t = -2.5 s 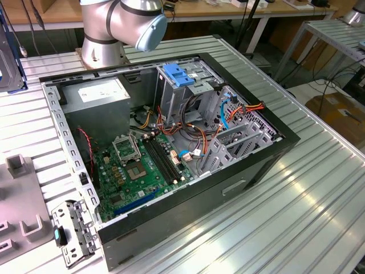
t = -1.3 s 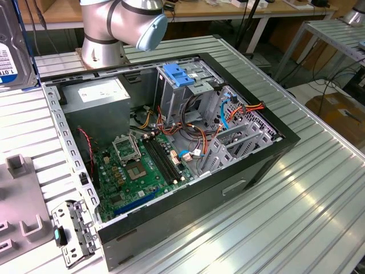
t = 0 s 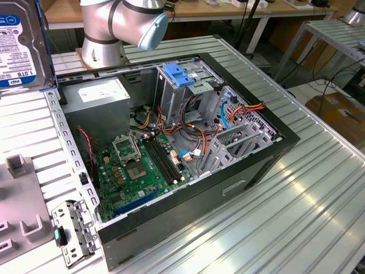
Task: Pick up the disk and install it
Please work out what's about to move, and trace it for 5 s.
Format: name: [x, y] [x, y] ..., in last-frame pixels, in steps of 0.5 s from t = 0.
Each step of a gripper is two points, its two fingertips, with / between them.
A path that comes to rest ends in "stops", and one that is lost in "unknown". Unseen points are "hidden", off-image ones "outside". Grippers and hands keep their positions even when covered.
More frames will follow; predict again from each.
hard disk in blue caddy: [7, 39] [22, 38] [32, 37] [39, 36] [47, 35] [55, 34] [63, 34] [71, 33] [77, 34] [84, 35] [91, 37]
gripper: outside outside outside/[4, 27] [10, 16]/[14, 26] [21, 15]/[26, 25] [30, 14]/[35, 24] [40, 14]/[46, 23] [50, 13]/[56, 22] [60, 13]/[66, 22] [63, 14]/[70, 23] [67, 20]/[74, 29]

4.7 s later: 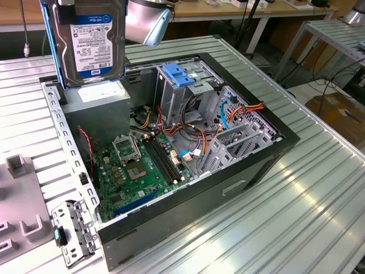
hard disk in blue caddy: [86, 35] [94, 38] [102, 41] [106, 42] [106, 42] [106, 43] [107, 44] [109, 47] [112, 50] [115, 53] [117, 56]
gripper: [65, 16]/[71, 26] [68, 22]/[75, 32] [78, 24]/[85, 34] [86, 24]/[93, 34] [86, 24]/[94, 34] [86, 24]/[94, 34] [88, 26]/[95, 36] [90, 29]/[97, 39] [91, 31]/[99, 41] [93, 34]/[101, 45] [96, 38]/[104, 49]

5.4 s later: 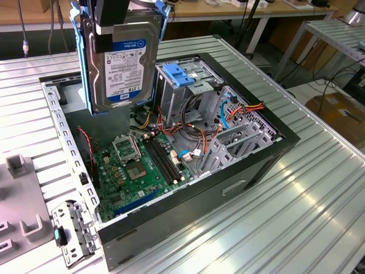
hard disk in blue caddy: [120, 58] [122, 61] [124, 64] [127, 67] [129, 70] [131, 71] [140, 71] [145, 70] [146, 70] [149, 74] [158, 74]
gripper: [98, 41]/[107, 52] [100, 43]/[108, 54] [101, 45]/[110, 57] [104, 49]/[113, 61] [106, 52]/[115, 64] [109, 53]/[118, 66] [120, 52]/[130, 64] [123, 52]/[133, 63] [123, 52]/[133, 63] [127, 56]/[137, 68] [136, 58]/[146, 70]

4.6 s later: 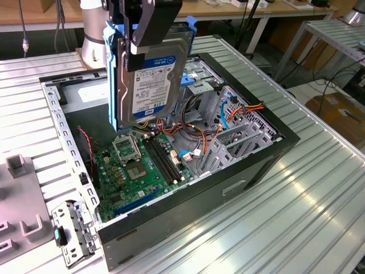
hard disk in blue caddy: [149, 75] [160, 74] [173, 73] [190, 70] [200, 72] [205, 76] [216, 77] [228, 78] [236, 79] [240, 82] [244, 85]
gripper: [128, 57]/[138, 70] [139, 57]/[149, 70] [154, 55]/[164, 67] [174, 52]/[185, 63] [181, 52]/[192, 63] [188, 59]/[200, 70] [195, 63]/[207, 75] [212, 61]/[224, 72] [226, 61]/[238, 72] [230, 67]/[242, 77] [235, 71]/[246, 81]

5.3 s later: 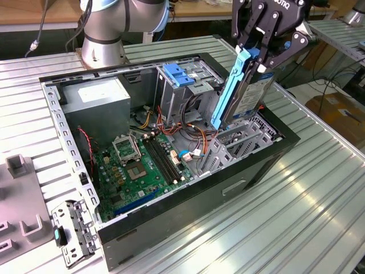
hard disk in blue caddy: [247, 87] [249, 90] [250, 93] [252, 96] [252, 99] [251, 102] [250, 105] [249, 106] stops
gripper: [241, 70]/[252, 80] [245, 73]/[256, 82] [248, 80]/[258, 90] [247, 81]/[258, 91] [247, 83]/[258, 93] [247, 87]/[257, 97] [246, 90]/[256, 100] stops

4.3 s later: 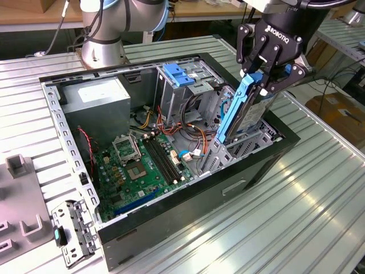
hard disk in blue caddy: [249, 106] [248, 107] [248, 109] [246, 111] [245, 113] [244, 115] [244, 115] [244, 115] [243, 118] [241, 121] [239, 124]
gripper: [245, 91]/[255, 100] [245, 91]/[255, 101] [244, 93]/[254, 103] [242, 96]/[252, 105] [241, 98]/[251, 108] [241, 99]/[251, 108] [241, 99]/[251, 109] [241, 99]/[251, 109] [240, 101]/[249, 111] [238, 105]/[248, 114] [237, 108]/[246, 118]

